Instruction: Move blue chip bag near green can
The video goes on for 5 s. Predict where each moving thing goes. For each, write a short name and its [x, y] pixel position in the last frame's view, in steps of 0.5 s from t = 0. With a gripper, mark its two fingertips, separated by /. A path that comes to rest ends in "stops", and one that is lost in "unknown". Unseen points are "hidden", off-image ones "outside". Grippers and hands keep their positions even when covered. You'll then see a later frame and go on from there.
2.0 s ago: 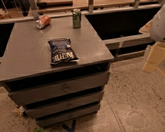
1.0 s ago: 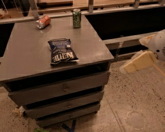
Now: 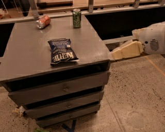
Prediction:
robot gripper: [109, 56]/[133, 31] [97, 62]/[119, 37] [85, 65]/[107, 40] [74, 66]/[96, 41] [65, 64]/[87, 41] [60, 64]/[81, 42] [57, 64]/[78, 43] [56, 65]/[76, 45] [58, 60]/[71, 48] [61, 58]/[69, 50] [63, 56]/[68, 51]

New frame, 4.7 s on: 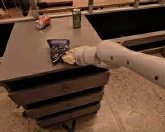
blue chip bag: [59, 50] [61, 48] [65, 45] [72, 40] [77, 36] [77, 33] [77, 30] [78, 29] [78, 30] [79, 31] [78, 33]
robot gripper: [62, 57]/[68, 51] [64, 55]/[68, 51] [66, 52]/[69, 48] [73, 47]/[76, 44] [78, 43]/[80, 40] [77, 39]/[80, 36] [77, 36]/[79, 33] [77, 34]/[80, 32] [77, 34]/[80, 31] [76, 34]/[82, 30] [74, 38]/[86, 28]

